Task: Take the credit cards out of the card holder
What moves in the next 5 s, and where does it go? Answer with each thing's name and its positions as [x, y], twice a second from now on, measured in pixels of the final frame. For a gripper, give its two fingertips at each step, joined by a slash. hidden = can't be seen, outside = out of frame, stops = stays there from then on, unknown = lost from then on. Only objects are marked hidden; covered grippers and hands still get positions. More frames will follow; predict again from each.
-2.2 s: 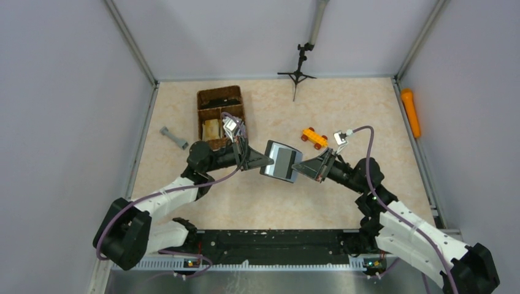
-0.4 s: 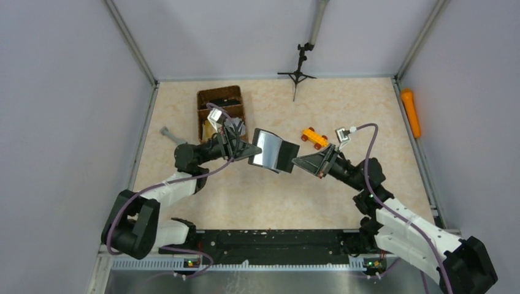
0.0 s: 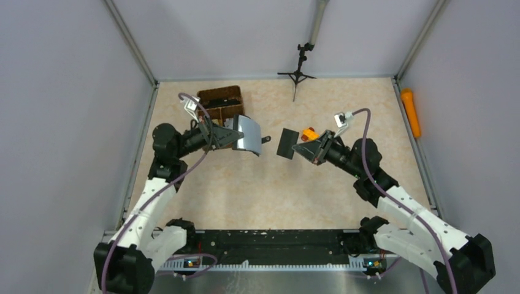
black card holder with blue sleeves: [248, 135] [218, 143] [201, 151] [202, 155] [206, 158] [214, 160] [225, 159] [241, 153] [257, 147] [267, 143] [272, 137]
first black credit card: [288, 144] [265, 116] [231, 98] [223, 98] hidden hidden [221, 102] stops
robot's left gripper: [242, 133]/[242, 133] [216, 141]/[216, 141] [199, 149]/[199, 149] [201, 154]/[201, 154] [204, 157]/[204, 157] [208, 158]/[208, 158] [224, 158]/[224, 158] [233, 149]/[233, 149] [252, 146]/[252, 146] [263, 143]/[263, 143] [267, 137]/[267, 137]
robot's right gripper: [293, 146]/[293, 146] [268, 118]/[268, 118] [232, 100]/[232, 100] [231, 93]/[231, 93] [228, 94]/[228, 94] [228, 104]/[233, 97] [244, 99]/[264, 89] [274, 142]/[289, 142] [279, 144]/[285, 153] [290, 144]/[291, 155] [293, 141]/[290, 151]

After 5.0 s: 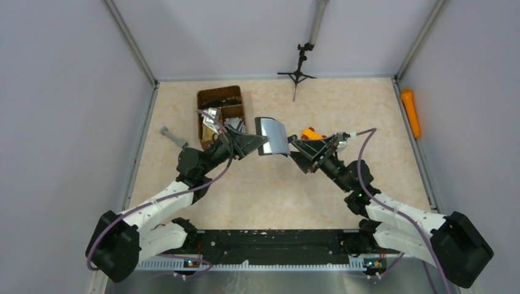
black card holder with blue sleeves: [272, 136] [276, 132] [276, 136] [278, 142] [277, 148] [278, 151] [279, 154] [279, 157] [281, 160] [281, 161] [280, 164]
robot's left gripper: [268, 137]/[268, 137] [273, 132]/[273, 132] [267, 137]/[267, 137] [268, 145]/[268, 145] [267, 153]/[274, 153] [265, 151]/[274, 152] [269, 151]/[271, 152] [273, 154]/[273, 154] [273, 156]/[273, 156] [273, 158]/[273, 158] [275, 160]/[275, 160]
robot's right gripper: [293, 141]/[289, 151] [292, 139]/[287, 151] [296, 139]/[291, 144] [292, 140]/[292, 141] [290, 146]/[291, 146] [291, 148]/[292, 148] [286, 151]/[288, 151] [288, 154]/[293, 153] [297, 150]/[298, 150] [298, 150]/[298, 150] [295, 155]/[295, 155]

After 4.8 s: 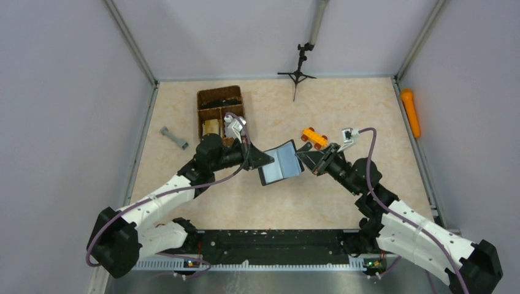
black card holder with blue sleeves: [281, 162] [279, 167] [279, 170] [276, 171] [275, 175] [275, 175] [279, 174] [280, 172] [281, 172] stops
robot's left gripper: [274, 159]/[274, 159] [275, 162]/[275, 162] [278, 165]/[278, 165] [276, 165]/[284, 166] [278, 169]/[288, 172] [280, 171]/[284, 171] [283, 169]/[286, 169] [282, 167]/[286, 166] [278, 167]/[287, 167] [279, 169]/[292, 171] [277, 169]/[292, 171]
robot's right gripper: [297, 152]/[297, 152] [291, 163]/[292, 162] [290, 167]/[290, 167] [290, 168]/[290, 168] [289, 171]/[289, 171] [290, 171]/[290, 171] [289, 169]/[292, 169] [293, 167]/[294, 167] stops

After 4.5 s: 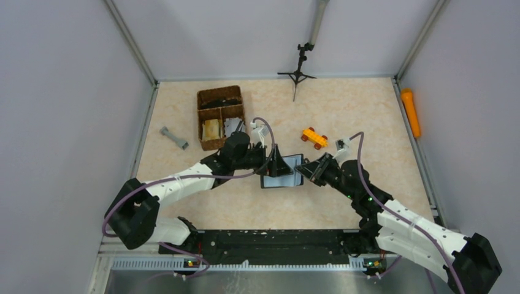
black card holder with blue sleeves: [282, 171] [285, 171] [289, 170] [292, 176] [295, 185] [295, 186] [296, 184] [296, 178] [293, 172] [287, 173] [285, 175]
second black credit card: hidden hidden [297, 171] [299, 177] [302, 186] [303, 187] [304, 185] [303, 178] [300, 172] [295, 174] [293, 176]
robot's left gripper: [279, 169]/[292, 171] [277, 169]/[292, 171] [273, 171]/[282, 172] [254, 167]/[271, 168] [266, 177]/[274, 178] [279, 183]/[284, 184] [278, 188]/[283, 188] [267, 178]/[281, 180] [265, 170]/[276, 170] [278, 172]/[280, 172] [277, 174]/[277, 174]
robot's right gripper: [296, 167]/[296, 168] [296, 165]/[296, 166] [299, 165]/[299, 165] [303, 172]/[304, 172] [307, 181]/[309, 183] [305, 185]/[309, 187] [305, 191]/[306, 192] [306, 183]/[306, 183] [304, 176]/[304, 177] [298, 179]/[299, 179] [298, 178]/[299, 179]

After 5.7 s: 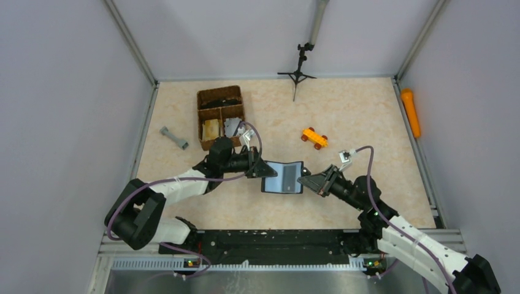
black card holder with blue sleeves: [283, 177] [283, 178] [283, 179] [283, 179] [282, 178] [289, 174] [290, 172] [283, 171] [289, 168] stops
second black credit card: [289, 178] [290, 178] [290, 178] [289, 177] [288, 176] [288, 173] [287, 172] [285, 171] [289, 169] stops
robot's left gripper: [277, 174]/[277, 174] [281, 174]/[281, 174] [289, 177]/[289, 177] [287, 178]/[294, 177] [289, 180]/[296, 180] [288, 177]/[291, 177] [286, 175]/[286, 175] [283, 173]/[283, 173] stops
robot's right gripper: [299, 178]/[299, 178] [296, 177]/[296, 177] [292, 178]/[292, 178] [296, 176]/[296, 176] [292, 176]/[292, 176] [299, 175]/[299, 175] [304, 172]/[310, 173] [307, 167]/[313, 166] [295, 172]/[300, 171] [295, 169]/[296, 168] [296, 167]/[296, 167]

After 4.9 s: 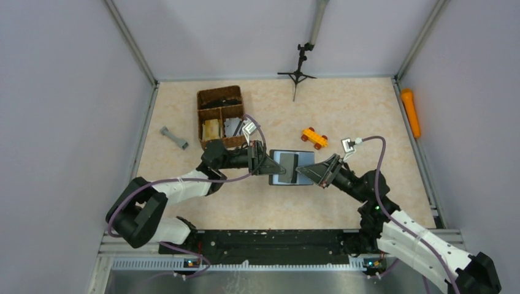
black card holder with blue sleeves: [291, 167] [291, 169] [276, 163] [236, 156] [199, 150] [199, 153] [200, 152] [201, 151] [203, 152] [206, 153] [209, 153]
first black credit card: [221, 102] [221, 102] [221, 102] [221, 102] [221, 102] [221, 102] [221, 102] [221, 102] [221, 102] [229, 106] [243, 113]
second black credit card: [288, 168] [289, 170] [294, 167] [274, 139] [252, 111] [230, 95] [219, 102] [219, 102] [219, 102] [228, 107] [241, 113]
brown wicker basket: [222, 118] [222, 118] [222, 118] [222, 118] [222, 118] [222, 118] [222, 118] [222, 118] [222, 118] [231, 122] [246, 129]
robot's left gripper: [286, 170]/[286, 170] [285, 171]/[285, 171] [273, 165]/[273, 165] [237, 154]/[237, 154] [202, 153]/[203, 153] [201, 157]/[201, 157] [201, 157]/[202, 157] [201, 157]/[202, 157] [204, 157]/[205, 157] stops
robot's right gripper: [296, 167]/[297, 167] [295, 168]/[295, 168] [301, 167]/[301, 167] [290, 144]/[290, 144] [254, 110]/[254, 110] [232, 97]/[232, 97] [226, 94]/[226, 94] [227, 103]/[232, 96] [231, 102]/[241, 97] [241, 119]/[252, 115] [246, 124]/[246, 124]

